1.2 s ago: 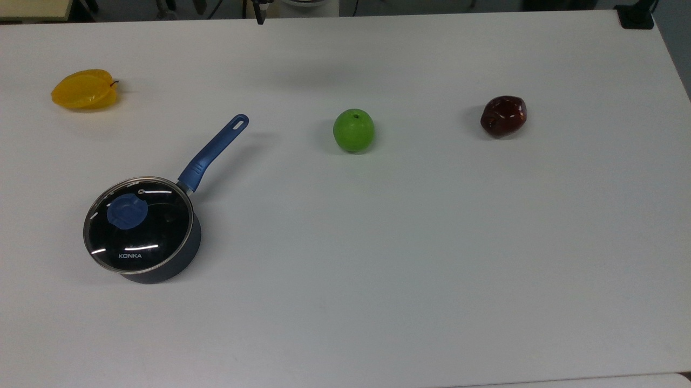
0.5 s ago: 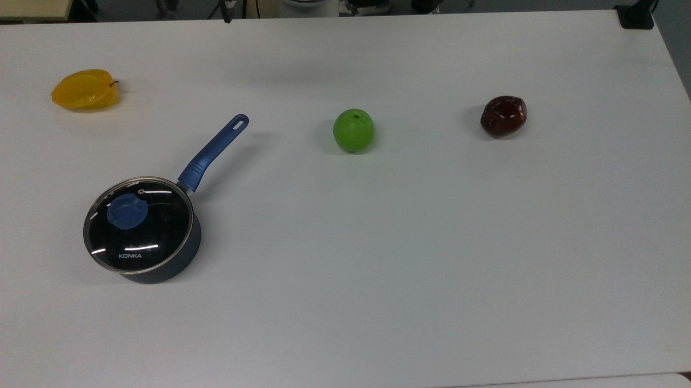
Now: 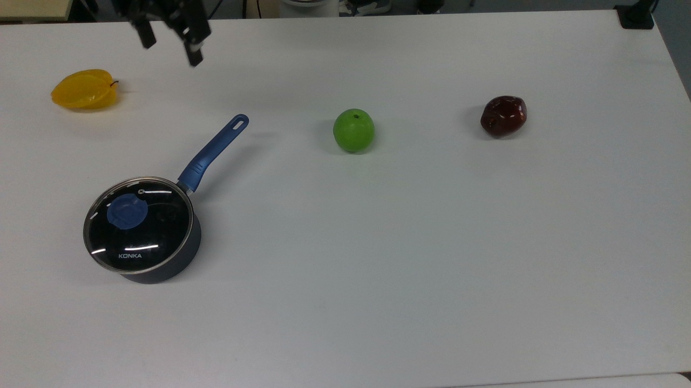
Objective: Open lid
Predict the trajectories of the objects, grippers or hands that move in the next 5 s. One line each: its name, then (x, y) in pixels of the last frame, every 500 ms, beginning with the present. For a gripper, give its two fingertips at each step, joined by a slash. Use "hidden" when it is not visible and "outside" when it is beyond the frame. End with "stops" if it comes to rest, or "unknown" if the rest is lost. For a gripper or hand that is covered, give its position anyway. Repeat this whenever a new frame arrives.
glass pot lid with blue knob: (138, 224) (138, 224) (138, 224) (138, 224) (138, 224) (138, 224) (137, 224) (111, 203) (48, 163) (31, 158) (35, 167)
gripper: (149, 50)/(191, 67) (111, 130)/(139, 157) (86, 178)/(111, 207) (89, 186)/(117, 214) (112, 201)/(148, 225) (116, 207)/(148, 227) (118, 210)/(145, 227) (94, 193)/(121, 212) (26, 147)/(49, 165) (6, 134)/(26, 150) (22, 154)/(43, 169)

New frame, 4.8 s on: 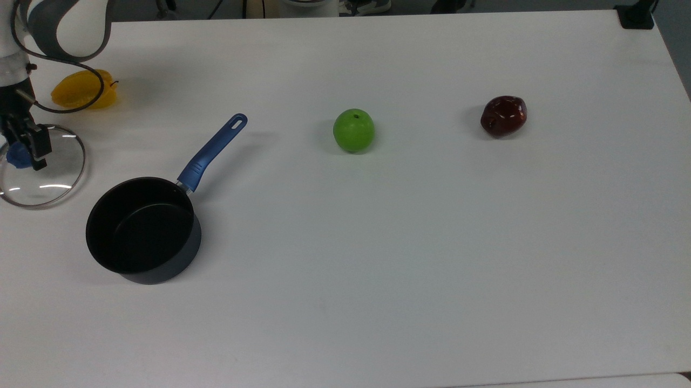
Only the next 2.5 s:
gripper: (19, 151)/(39, 167) (19, 157)/(40, 172) (20, 156)/(44, 173) outside/(29, 161) (91, 85)/(135, 104) (201, 17)/(254, 27)

